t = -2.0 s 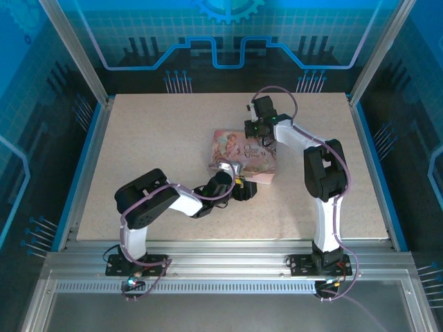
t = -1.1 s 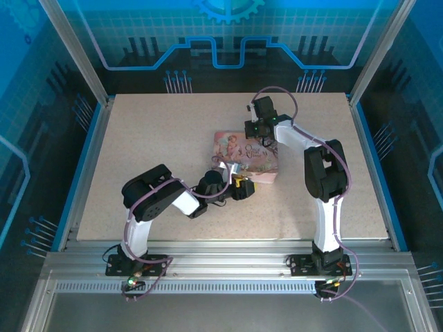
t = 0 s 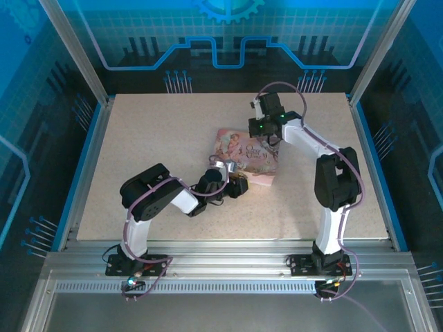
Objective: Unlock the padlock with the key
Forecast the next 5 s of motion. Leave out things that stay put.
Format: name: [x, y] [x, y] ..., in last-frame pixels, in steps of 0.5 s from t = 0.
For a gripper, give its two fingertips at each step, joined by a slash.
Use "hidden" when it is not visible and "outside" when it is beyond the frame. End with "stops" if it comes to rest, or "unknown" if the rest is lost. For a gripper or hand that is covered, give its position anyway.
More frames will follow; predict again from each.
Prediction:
pink illustrated box: [245, 156] [245, 156] [242, 155] [238, 152] [235, 152] [234, 151] [231, 149] [231, 147] [232, 145] stops
small padlock: [242, 178] [241, 178] [239, 176] [236, 174] [233, 173] [232, 172] [232, 171] [233, 168] [235, 166] stops
robot's left gripper: [243, 181]/[248, 182] [242, 181]/[248, 182] [240, 180]/[248, 181] [238, 179]/[244, 179] [236, 178]/[240, 178] [236, 178]/[237, 178] [236, 177]/[237, 177] [235, 174]/[236, 173] [237, 169]/[238, 169] stops
robot's right gripper: [253, 128]/[253, 128] [284, 146]/[284, 146] [279, 156]/[279, 156] [275, 153]/[275, 153] [271, 149]/[271, 149] [271, 149]/[271, 149] [266, 142]/[266, 142] [273, 148]/[273, 148] [277, 155]/[277, 155] [272, 169]/[272, 170] [266, 163]/[266, 163]

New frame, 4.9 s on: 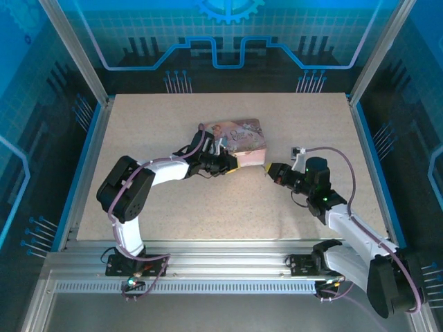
pink illustrated box: [233, 144] [233, 144] [233, 143] [233, 142] [233, 142] [233, 141] [233, 140] [231, 138] [231, 137] stops
small padlock: [237, 165] [237, 165] [237, 164] [237, 163] [238, 163] [238, 163] [238, 161] [238, 159] [238, 158] stops
small metal key: [239, 168] [239, 168] [239, 167] [241, 167] [241, 166] [242, 166] [242, 165] [242, 162] [242, 161] stops
robot's left gripper: [237, 167]/[239, 166] [237, 167]/[239, 166] [238, 167]/[239, 166] [238, 166]/[239, 166] [238, 165]/[239, 164] [238, 165]/[240, 164] [239, 163]/[240, 163] [239, 161]/[240, 160] [239, 160]/[240, 159] stops
robot's right gripper: [267, 166]/[267, 166] [265, 152]/[265, 152] [263, 166]/[263, 166] [249, 172]/[249, 173] [246, 168]/[246, 169] [245, 168]/[245, 168] [245, 167]/[245, 167] [243, 165]/[243, 165] [243, 164]/[243, 164] [244, 162]/[244, 163] [243, 159]/[243, 159]

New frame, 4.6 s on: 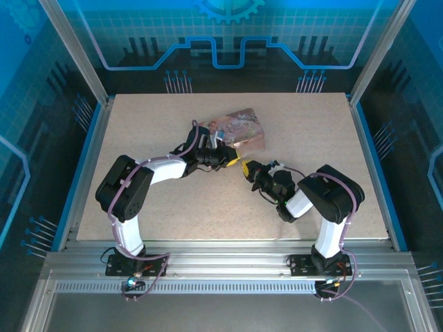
pink illustrated box: [230, 136] [229, 135] [228, 134] [229, 135] [231, 141] [233, 145] stops
small padlock: [238, 156] [237, 155] [237, 154] [237, 155] [237, 162] [237, 167] hidden hidden hidden hidden [237, 166]
small metal key: [242, 160] [241, 158] [240, 157] [240, 159] [240, 167] [240, 171] hidden hidden hidden hidden hidden
robot's left gripper: [239, 158]/[240, 157] [238, 156]/[239, 155] [237, 155]/[238, 154] [236, 158]/[237, 157] [237, 164]/[238, 163] [237, 169]/[239, 168] stops
robot's right gripper: [244, 162]/[244, 162] [241, 157]/[241, 157] [241, 156]/[240, 156] [240, 158]/[240, 161] [255, 163]/[257, 168] [259, 177]/[264, 179] [242, 179]/[250, 178] [236, 172]/[244, 169] [237, 172]/[245, 169] [237, 172]/[245, 169] [241, 175]/[249, 172]

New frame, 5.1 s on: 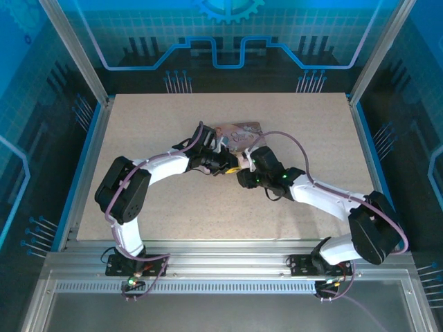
robot's left gripper: [238, 168]/[239, 167] [238, 168]/[240, 167] [238, 168]/[239, 167] [237, 167]/[239, 167] [236, 167]/[237, 166] [237, 167]/[238, 167] [238, 166]/[239, 166] [238, 166]/[239, 165] [234, 171]/[236, 170] [229, 179]/[234, 175] [217, 171]/[224, 167]
robot's right gripper: [241, 175]/[249, 172] [237, 171]/[245, 168] [237, 171]/[242, 169] [238, 170]/[240, 170] [238, 170]/[239, 170] [239, 175]/[247, 172] [239, 170]/[245, 167] [240, 170]/[241, 169] [238, 174]/[238, 174] [238, 182]/[238, 182] [239, 182]/[239, 182]

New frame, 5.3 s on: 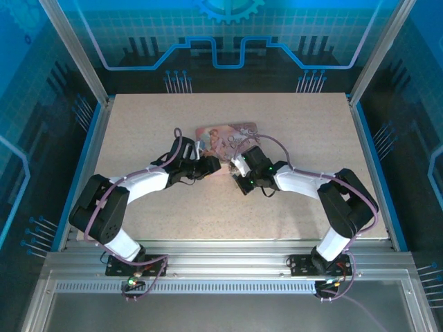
robot's left gripper: [213, 170]/[220, 166] [206, 165]/[213, 161] [194, 165]/[204, 160] [193, 183]/[203, 178] [196, 184]/[205, 180] [199, 189]/[208, 185] [201, 193]/[210, 189] stops
robot's right gripper: [240, 182]/[240, 181] [237, 180]/[237, 180] [236, 180]/[236, 180] [237, 178]/[237, 178] [238, 178]/[238, 177] [239, 176]/[239, 175] [238, 175]/[238, 174] [237, 173]/[237, 173] [228, 177]/[229, 177] [234, 176]/[234, 176] [254, 171]/[254, 171]

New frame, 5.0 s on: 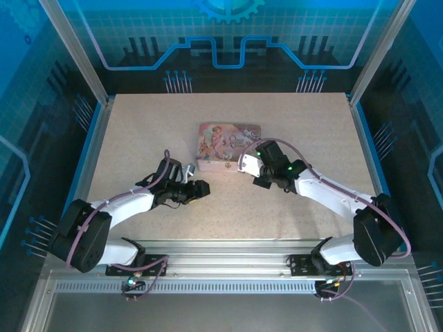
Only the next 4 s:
robot's left gripper: [201, 196]/[210, 192] [202, 196]/[211, 192] [202, 196]/[212, 192] [202, 196]/[212, 192] [198, 184]/[210, 179] [172, 158]/[194, 155] [135, 159]/[159, 154] [140, 163]/[163, 161] [141, 156]/[164, 154]
robot's right gripper: [256, 170]/[256, 170] [277, 164]/[277, 164] [288, 169]/[288, 169] [289, 166]/[293, 162] [285, 162]/[294, 156] [278, 160]/[303, 152] [299, 149]/[326, 150] [301, 145]/[326, 145] [292, 152]/[316, 149]

